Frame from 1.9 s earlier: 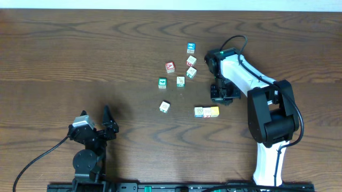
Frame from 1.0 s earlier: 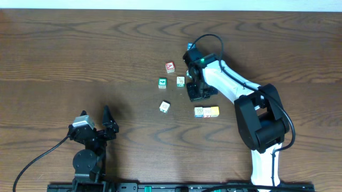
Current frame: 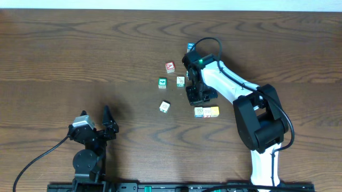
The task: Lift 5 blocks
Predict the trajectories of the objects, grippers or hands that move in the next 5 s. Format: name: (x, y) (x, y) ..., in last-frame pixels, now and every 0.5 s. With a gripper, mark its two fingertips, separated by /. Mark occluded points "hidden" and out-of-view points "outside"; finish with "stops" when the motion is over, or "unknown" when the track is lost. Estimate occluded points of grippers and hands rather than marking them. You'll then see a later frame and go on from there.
robot's left gripper: (85, 112)/(105, 107) (85, 112)/(105, 107) (85, 112)/(105, 107) (85, 112)/(105, 107) (85, 112)/(105, 107) (85, 112)/(105, 107) (85, 112)/(105, 107) (86, 111)/(106, 106) (106, 101)/(125, 99) (137, 90)/(152, 90) (142, 109)/(152, 108)
robot's right gripper: (199, 104)/(199, 104) (200, 105)/(200, 105) (200, 106)/(200, 106) (201, 106)/(201, 106) (197, 97)/(197, 97) (185, 91)/(185, 91) (172, 75)/(180, 72) (183, 62)/(194, 58) (240, 51)/(254, 50) (231, 67)/(245, 67) (193, 69)/(211, 65)

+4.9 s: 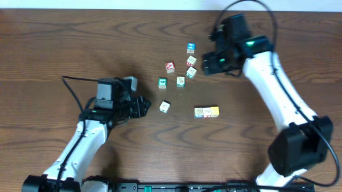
white block with green side: (181, 82) (181, 82) (181, 82) (181, 82) (181, 81) (183, 84) (193, 82) (205, 79) (216, 76) (227, 80) (234, 87)
robot's left gripper: (139, 105)/(150, 104) (138, 111)/(150, 112) (132, 111)/(145, 111) (131, 112)/(144, 112) (130, 113)/(143, 113) (131, 112)/(143, 112) (131, 112)/(143, 112) (138, 107)/(148, 107) (154, 109)/(165, 112) (155, 110)/(167, 113) (160, 106)/(167, 108)
robot's right gripper: (199, 68)/(218, 64) (184, 78)/(200, 76) (176, 76)/(189, 76) (174, 80)/(185, 81) (179, 80)/(182, 80) (180, 83)/(187, 83) (183, 83)/(187, 83) (196, 74)/(201, 74) (216, 72)/(221, 72) (223, 77)/(228, 77) (232, 85)/(237, 85)

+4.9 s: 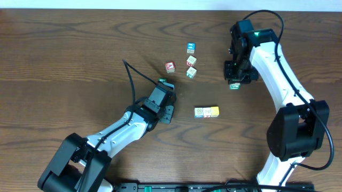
white block with green side: (235, 84) (234, 98) (232, 110) (228, 110) (226, 110) stops
robot's left gripper: (159, 106)/(168, 108) (161, 106)/(166, 107) (162, 108)/(168, 109) (169, 112)/(174, 113) (173, 114)/(179, 113) (180, 113)/(186, 113) (182, 115)/(187, 115) stops
robot's right gripper: (231, 83)/(237, 83) (231, 100)/(236, 100) (229, 110)/(234, 110) (223, 106)/(228, 106) (222, 108)/(227, 108) (222, 108)/(227, 108) (222, 108)/(227, 108) (222, 108)/(227, 108) (220, 112)/(230, 112) (220, 111)/(231, 111) (221, 108)/(232, 108)

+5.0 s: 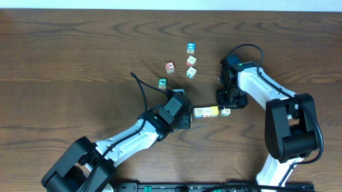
robot's left gripper: (179, 115)/(189, 115) (179, 115)/(189, 115) (172, 117)/(182, 117) (174, 115)/(184, 116) (180, 114)/(182, 114) (167, 116)/(168, 116) (170, 119)/(171, 119) (174, 116)/(175, 116) (177, 115)/(178, 115) (179, 117)/(180, 117) (181, 117)/(182, 117)
robot's right gripper: (221, 108)/(232, 108) (222, 103)/(235, 103) (239, 92)/(239, 92) (249, 95)/(249, 95) (250, 99)/(250, 99) (249, 115)/(249, 115) (240, 118)/(240, 118) (231, 112)/(231, 112) stops

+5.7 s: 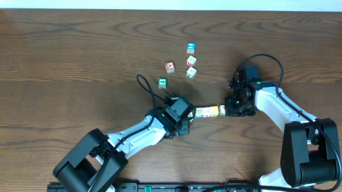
robot's left gripper: (180, 127)/(180, 127) (185, 129)/(186, 129) (185, 127)/(186, 126) (186, 124)/(186, 124) (185, 123)/(186, 123) (185, 121)/(186, 121) (187, 120)/(188, 120) (188, 119)/(188, 119) (188, 118)/(189, 118) (189, 118)/(190, 118) (191, 118)/(192, 118)

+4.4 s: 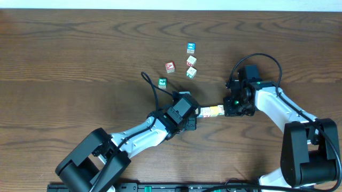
robot's left gripper: (189, 118)/(189, 118) (191, 118)/(192, 118) (190, 128)/(191, 128) (175, 122)/(181, 122) (174, 98)/(175, 98) (180, 99)/(180, 99) (185, 101)/(186, 100) (186, 105)/(186, 105) (174, 101)/(175, 101) (175, 112)/(176, 111) (182, 115)/(183, 115)

